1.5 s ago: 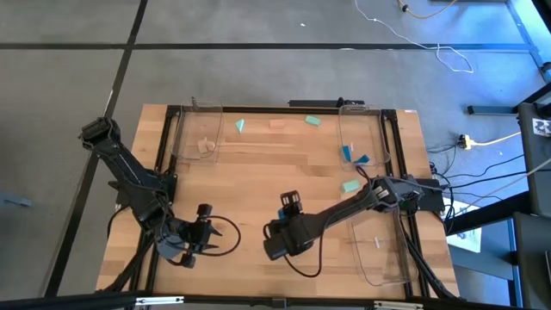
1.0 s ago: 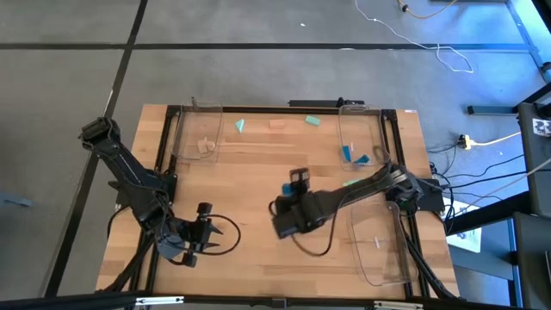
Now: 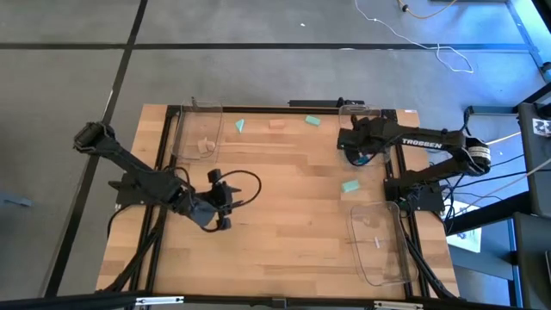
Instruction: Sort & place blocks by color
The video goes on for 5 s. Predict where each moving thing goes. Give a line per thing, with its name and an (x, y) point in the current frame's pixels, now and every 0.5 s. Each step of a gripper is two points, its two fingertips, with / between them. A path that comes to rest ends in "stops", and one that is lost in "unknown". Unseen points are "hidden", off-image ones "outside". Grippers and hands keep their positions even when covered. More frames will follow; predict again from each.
robot's left gripper: (242, 192)/(244, 201) (242, 196)/(243, 206) (242, 196)/(243, 206) (242, 198)/(243, 207) (242, 198)/(243, 207) (242, 199)/(243, 209) (242, 201)/(242, 210) (241, 201)/(242, 211) (244, 190)/(246, 199) (245, 182)/(248, 190) (245, 172)/(248, 180)
robot's right gripper: (367, 144)/(374, 140) (358, 151)/(365, 149) (356, 152)/(366, 148) (350, 154)/(357, 149) (336, 138)/(337, 137) (331, 164)/(331, 164) (337, 180)/(337, 178) (333, 182)/(334, 172) (311, 181)/(312, 169) (293, 159)/(296, 147) (285, 164)/(287, 153)

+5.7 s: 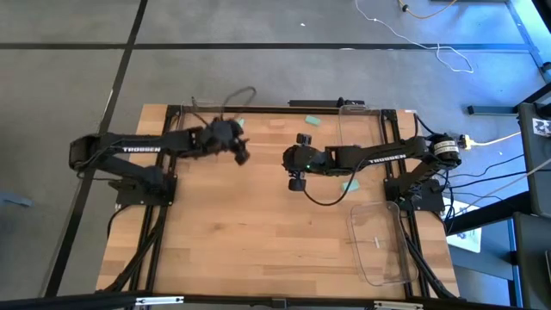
robot's left gripper: (245, 133)/(250, 140) (234, 112)/(240, 116) (246, 105)/(251, 110) (245, 118)/(250, 123) (237, 118)/(242, 123) (239, 117)/(244, 122) (238, 120)/(243, 124) (236, 120)/(241, 125) (237, 121)/(239, 124) (241, 123)/(241, 124) (243, 122)/(245, 125)

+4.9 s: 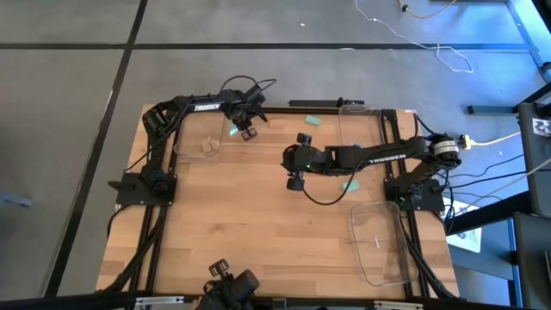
mint green triangular block: (235, 130) (235, 130) (235, 130) (235, 130) (235, 130) (235, 131) (235, 132) (233, 131) (231, 132) (234, 139) (236, 148)
robot's left gripper: (244, 122)/(245, 125) (242, 122)/(244, 126) (240, 119)/(242, 123) (238, 118)/(242, 124) (236, 120)/(240, 126) (235, 123)/(239, 128) (235, 125)/(239, 131) (236, 128)/(237, 129) (237, 132)/(237, 132) (243, 140)/(243, 140) (250, 160)/(250, 160)

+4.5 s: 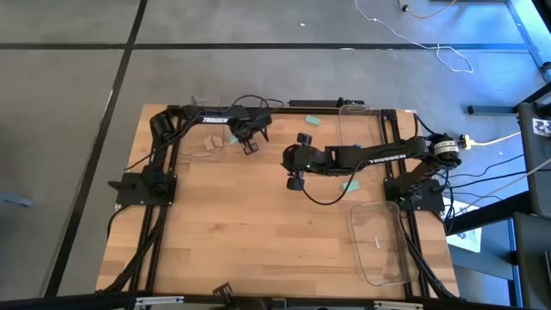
mint green triangular block: (234, 139) (236, 148) (239, 157) (240, 163) stops
robot's left gripper: (243, 140)/(243, 140) (250, 160)/(250, 160) (252, 164)/(252, 164) (251, 157)/(252, 161) (257, 143)/(259, 146) (260, 132)/(261, 136) (247, 107)/(249, 111) (229, 125)/(231, 129) (217, 130)/(219, 135) stops
robot's right gripper: (281, 163)/(283, 153) (283, 159)/(286, 149) (284, 163)/(287, 153) (284, 164)/(286, 153) (289, 164)/(291, 154) (288, 187)/(289, 176) (294, 191)/(296, 179) (274, 186)/(276, 175) (249, 175)/(250, 165) (243, 166)/(244, 157) (243, 163)/(244, 155)

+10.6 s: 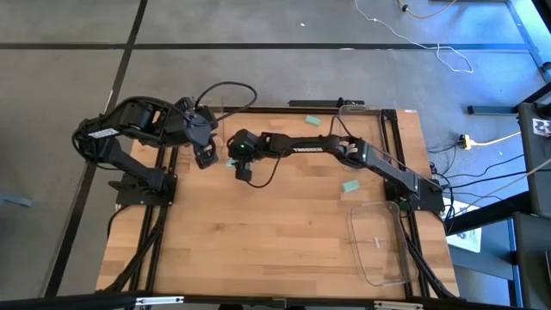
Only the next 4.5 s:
robot's left gripper: (214, 130)/(216, 134) (214, 130)/(216, 134) (214, 130)/(216, 134) (214, 130)/(216, 134) (214, 130)/(216, 134) (214, 133)/(216, 137) (215, 146)/(216, 151) (213, 161)/(214, 166) (213, 180)/(213, 185) (236, 203)/(235, 208)
robot's right gripper: (231, 164)/(233, 155) (231, 164)/(232, 155) (231, 166)/(232, 157) (231, 166)/(232, 159) (232, 165)/(233, 159) (240, 172)/(240, 165) (257, 168)/(258, 161) (283, 177)/(285, 169) (292, 207)/(295, 199) (338, 215)/(342, 208)

